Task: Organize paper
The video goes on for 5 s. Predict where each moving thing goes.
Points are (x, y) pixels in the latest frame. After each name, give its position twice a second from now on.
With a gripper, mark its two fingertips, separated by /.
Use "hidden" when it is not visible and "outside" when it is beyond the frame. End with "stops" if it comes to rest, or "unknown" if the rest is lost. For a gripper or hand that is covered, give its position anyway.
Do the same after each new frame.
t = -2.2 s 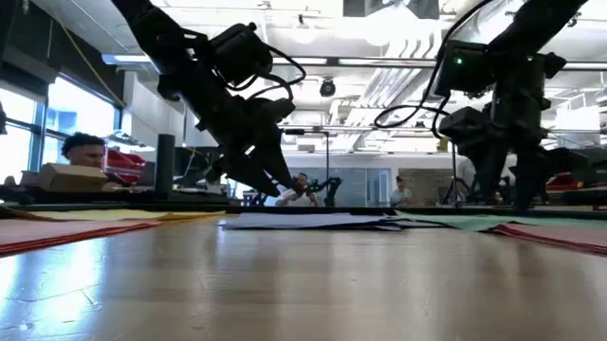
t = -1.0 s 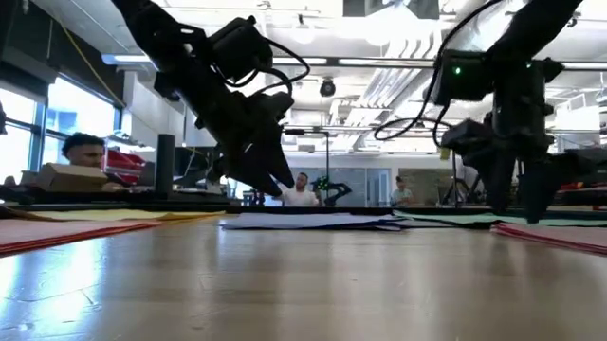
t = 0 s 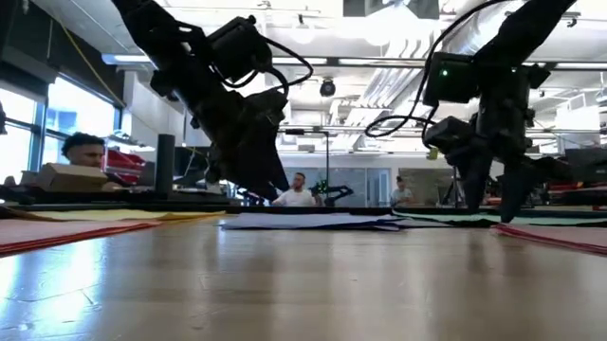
blue paper sheet: (303, 221) (303, 221) (303, 221) (303, 221) (309, 218) (302, 193) (291, 176) (296, 179) (291, 179) (300, 159) (318, 180)
left gripper: (275, 200)/(287, 190) (261, 208)/(274, 202) (255, 213)/(268, 208) (249, 218)/(262, 215) (250, 223)/(263, 222) (256, 130)/(267, 121) (262, 103)/(267, 87) (295, 160)/(293, 153) (303, 167)/(299, 159) (308, 120)/(304, 114) (323, 166)/(318, 158)
right gripper: (472, 212)/(506, 222) (418, 165)/(423, 168) (392, 185)/(404, 195) (366, 205)/(384, 223) (365, 206)/(370, 208) (347, 145)/(352, 146) (332, 117)/(337, 117) (332, 117)/(337, 118) (329, 112)/(334, 113) (376, 53)/(379, 55) outside

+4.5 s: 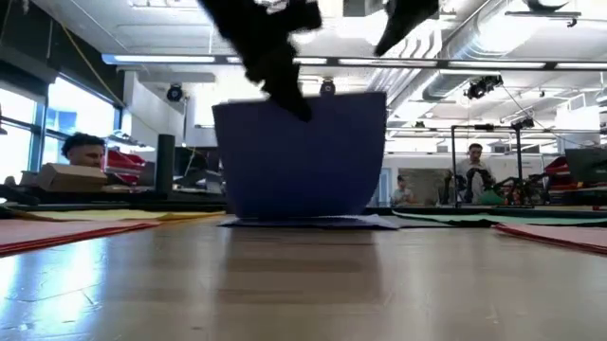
blue paper sheet: (300, 159) (318, 180) (336, 200) (343, 199) (316, 196) (300, 195) (303, 187) (300, 214) (302, 277) stops
left gripper: (308, 120)/(304, 114) (323, 166)/(318, 158) (338, 212)/(331, 202) (352, 210)/(343, 200) (344, 206)/(335, 197) (346, 201)/(336, 193) (363, 160)/(336, 190) (374, 73)/(317, 200) (346, 43)/(291, 187) (243, 99)/(231, 135) (212, 145)/(218, 135)
right gripper: (376, 53)/(379, 55) outside outside outside outside outside outside (463, 14)/(468, 18) (460, 22)/(466, 25) (473, 22)/(478, 25) (475, 29)/(480, 32)

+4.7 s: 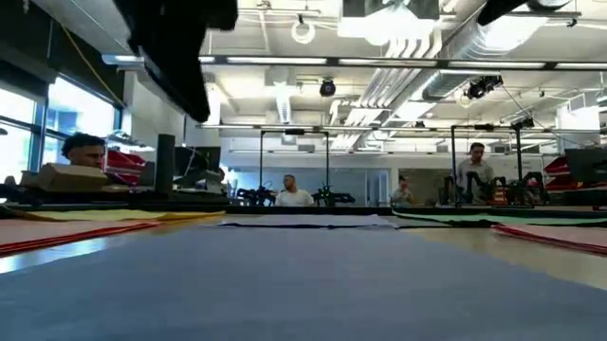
blue paper sheet: (302, 277) (302, 277) (302, 277) (302, 277) (302, 277) (302, 277) (302, 277) (302, 277) (302, 277) (295, 278) (289, 279)
blue paper sheet: (307, 222) (307, 222) (307, 222) (307, 222) (307, 222) (307, 222) (307, 222) (307, 222) (307, 222) (303, 220) (294, 194)
left gripper: (202, 121)/(207, 114) (219, 161)/(226, 149) (236, 201)/(245, 185) (245, 225)/(256, 206) (240, 225)/(253, 206) (239, 225)/(246, 209) (238, 225)/(244, 213) (238, 225)/(243, 215) (238, 225)/(245, 212) (239, 225)/(247, 214) (233, 183)/(241, 175)
right gripper: (478, 22)/(483, 25) (473, 35)/(479, 38) (467, 47)/(475, 51) (463, 55)/(472, 59) (456, 54)/(465, 59) (431, 68)/(441, 73) (401, 148)/(410, 150) (375, 213)/(382, 213) (367, 216)/(373, 215) (361, 217)/(367, 215) (372, 201)/(377, 200)

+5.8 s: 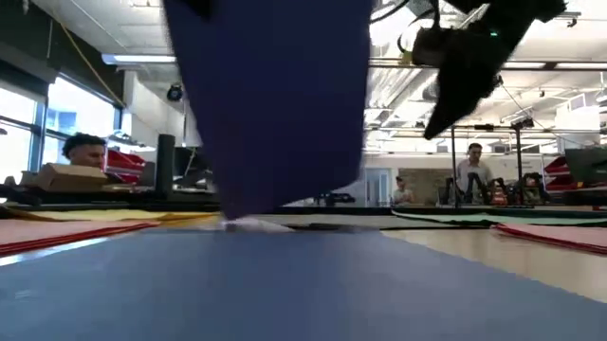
blue paper sheet: (273, 95) (275, 134) (277, 172) (285, 149) (295, 146) (294, 172) (284, 199) (294, 234) (303, 268) (305, 275) (305, 275)
left gripper: (207, 19)/(209, 13) (103, 97)/(109, 87) (0, 175)/(9, 161) (3, 137)/(15, 128) (6, 109)/(23, 107) (5, 88)/(42, 100) (28, 64)/(84, 87) (98, 60)/(139, 66) (168, 55)/(194, 46) (273, 83)/(294, 73) (310, 136)/(327, 127)
right gripper: (425, 136)/(430, 139) (476, 127)/(499, 131) (526, 118)/(569, 123) outside outside (537, 100)/(576, 110) (525, 94)/(564, 96) (511, 110)/(564, 89) (497, 126)/(563, 83) (462, 57)/(507, 31) (437, 67)/(448, 75)

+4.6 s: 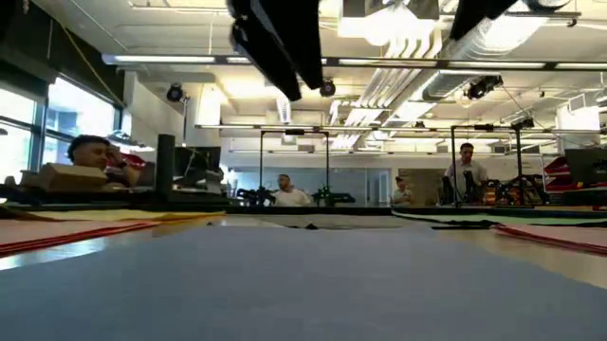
gray paper stack: (346, 223) (346, 223) (346, 223) (346, 223) (346, 223) (346, 223) (346, 223) (346, 223) (341, 221) (340, 221) (331, 222)
left gripper: (295, 99)/(315, 88) (314, 145)/(330, 136) (289, 157)/(305, 150) (265, 170)/(279, 163) (255, 173)/(268, 167) (266, 164)/(280, 154) (247, 202)/(263, 192) (252, 221)/(266, 210) (258, 221)/(275, 216) (257, 221)/(272, 217) (248, 202)/(263, 198)
right gripper: (453, 39)/(491, 19) (433, 74)/(437, 89) (396, 116)/(400, 125) (359, 158)/(362, 161) (324, 173)/(328, 175) (292, 148)/(301, 154) (331, 182)/(337, 184) (364, 212)/(369, 211) (345, 218)/(350, 218) (368, 216)/(374, 216) (364, 216)/(370, 216)

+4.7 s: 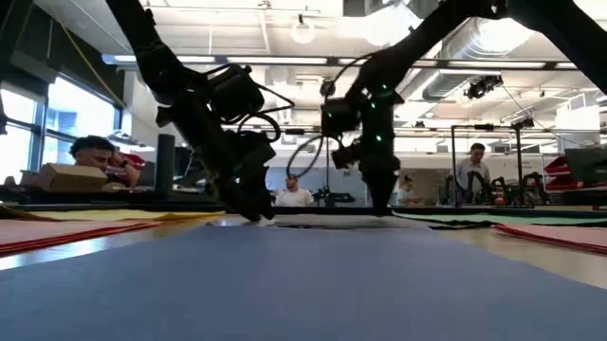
gray paper stack: (340, 222) (325, 222) (310, 222) (298, 222) (298, 222) (298, 222) (299, 221) (304, 220) (301, 220) stops
left gripper: (256, 221)/(271, 218) (243, 190)/(257, 185) (230, 160)/(243, 152) (218, 134)/(229, 125) (205, 129)/(217, 120) (193, 124)/(205, 114) (187, 123)/(200, 113) (186, 121)/(199, 110) stops
right gripper: (377, 215)/(383, 215) (354, 217)/(360, 217) (331, 219)/(338, 220) (312, 220)/(319, 221) (308, 216)/(314, 216) (304, 211)/(309, 212) (297, 219)/(302, 221) (292, 216)/(298, 220) (259, 213)/(271, 221) (261, 209)/(279, 207) (292, 218)/(312, 217)

